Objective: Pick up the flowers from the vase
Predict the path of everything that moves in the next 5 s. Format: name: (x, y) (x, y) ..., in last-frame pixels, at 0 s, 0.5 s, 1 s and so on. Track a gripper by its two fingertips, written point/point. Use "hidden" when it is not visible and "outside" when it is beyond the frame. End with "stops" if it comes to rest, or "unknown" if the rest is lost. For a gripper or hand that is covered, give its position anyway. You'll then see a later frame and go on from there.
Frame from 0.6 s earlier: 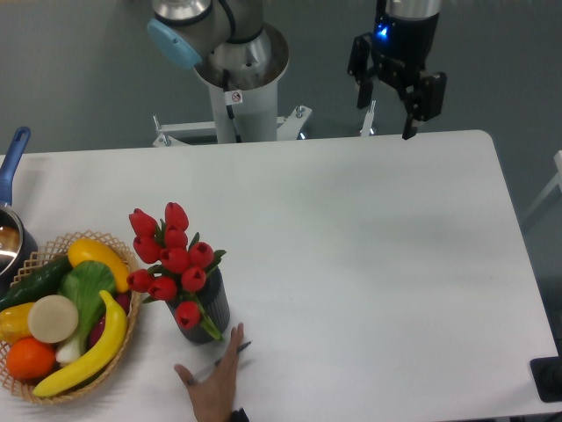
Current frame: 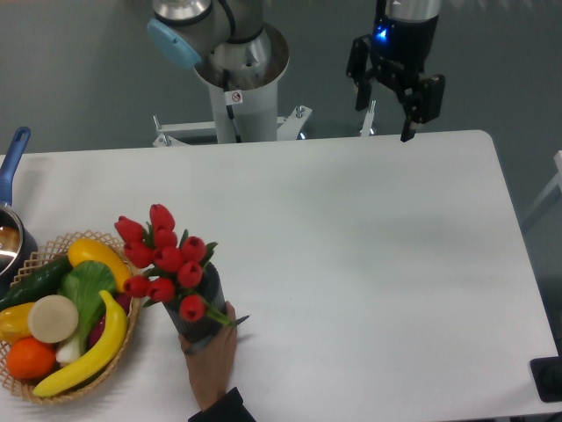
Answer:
red tulip bouquet: (170, 267) (166, 276) (162, 284) (161, 287) stops
dark gray ribbed vase: (194, 304) (193, 310) (193, 315) stops
gripper: (404, 137)/(362, 109) (392, 149)/(346, 122) (372, 179)/(321, 155) (307, 219)/(260, 189) (260, 255)/(220, 220) (225, 273)/(189, 233) (223, 290)/(185, 248) (210, 300)/(175, 256) (204, 306)/(170, 262) (194, 310)/(161, 266) (181, 312)/(154, 273)

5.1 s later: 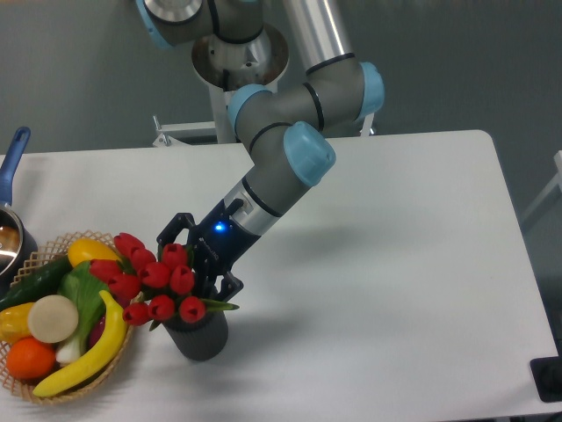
red tulip bouquet: (156, 285) (154, 278) (152, 270) (149, 262) (146, 248) (150, 232) (159, 214) (193, 197) (247, 180) (332, 176) (365, 178)
gripper: (179, 312)/(154, 275) (173, 307)/(158, 285) (178, 307)/(163, 285) (171, 295)/(154, 274) (164, 286)/(145, 263) (172, 269)/(151, 246) (179, 256)/(154, 234) (206, 243)/(177, 222) (255, 229)/(225, 210) (351, 222)/(320, 207) (370, 223)/(339, 209)

